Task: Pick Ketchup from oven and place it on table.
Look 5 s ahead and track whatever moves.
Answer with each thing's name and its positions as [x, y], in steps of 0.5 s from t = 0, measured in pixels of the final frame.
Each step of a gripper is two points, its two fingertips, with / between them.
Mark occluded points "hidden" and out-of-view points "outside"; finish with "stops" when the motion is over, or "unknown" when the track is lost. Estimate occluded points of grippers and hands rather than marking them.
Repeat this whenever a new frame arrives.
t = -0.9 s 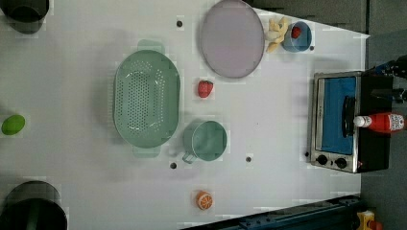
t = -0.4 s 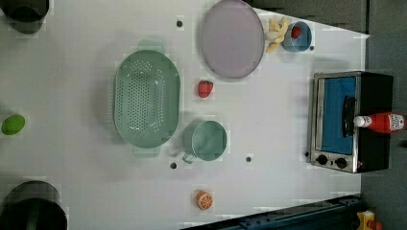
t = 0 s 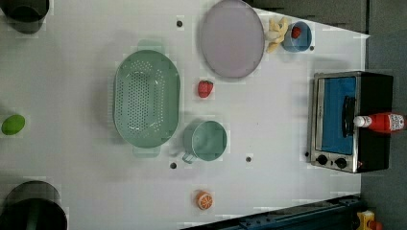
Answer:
red ketchup bottle: [383, 122] [383, 122] [383, 122] [383, 122] [381, 124] [385, 123] [395, 120] hidden [404, 105] [328, 109] [279, 124]
black robot gripper: outside outside [402, 109]/[402, 137] [394, 109]/[394, 137] [389, 111]/[388, 139] [393, 110]/[393, 137] [400, 108]/[401, 132] outside outside [303, 98]/[328, 118] [269, 115]/[289, 132]

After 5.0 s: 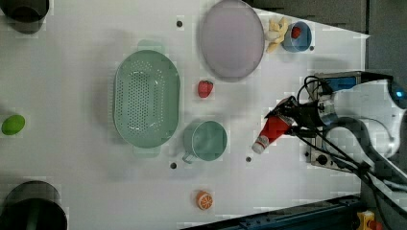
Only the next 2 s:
red ketchup bottle: [275, 126] [266, 122] [260, 126] stops
black robot gripper: [266, 117]/[286, 133] [258, 112]/[275, 130] [264, 108]/[280, 128] [310, 88]/[326, 116] outside

